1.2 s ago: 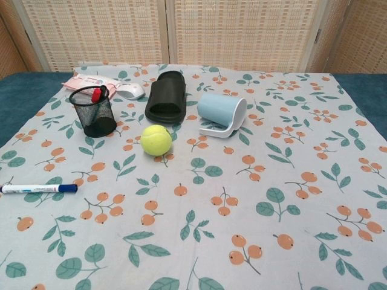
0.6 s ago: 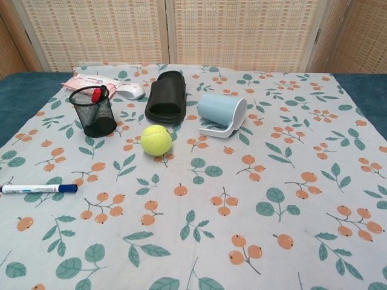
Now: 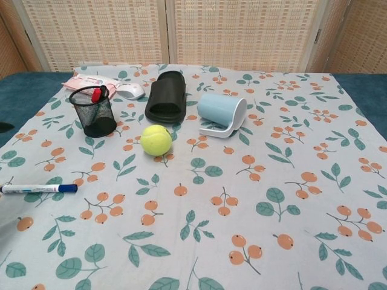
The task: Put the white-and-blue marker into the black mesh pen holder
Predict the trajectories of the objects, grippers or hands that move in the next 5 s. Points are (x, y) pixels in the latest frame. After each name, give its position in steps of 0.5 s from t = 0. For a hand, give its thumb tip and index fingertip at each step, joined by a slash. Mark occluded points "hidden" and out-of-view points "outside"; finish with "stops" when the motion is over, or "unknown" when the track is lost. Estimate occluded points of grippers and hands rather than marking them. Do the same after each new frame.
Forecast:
white-and-blue marker: (39, 188) (39, 188) (39, 188) (39, 188) (38, 189) (36, 189) (35, 176) (34, 117) (29, 29) (67, 39) (84, 65)
five-fingered robot hand: (0, 178)/(13, 127) (46, 205)/(70, 169) (52, 199)/(63, 177) (53, 197)/(59, 182) (51, 195)/(54, 184) (50, 194)/(52, 185) (47, 181)/(50, 172) (41, 119)/(45, 110) (28, 17)/(35, 12) (66, 26)/(71, 22) (84, 56)/(88, 51)

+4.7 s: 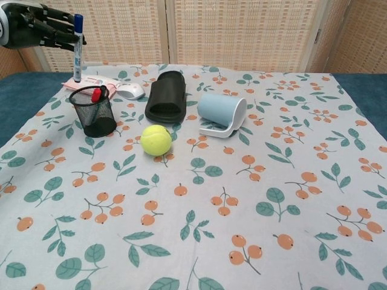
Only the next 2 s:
white-and-blue marker: (78, 48) (88, 76) (94, 97) (97, 105) (97, 105)
five-fingered robot hand: (78, 39)/(81, 34) (88, 68)/(93, 62) (84, 62)/(102, 42) (61, 49)/(90, 16) (9, 66)/(41, 19)

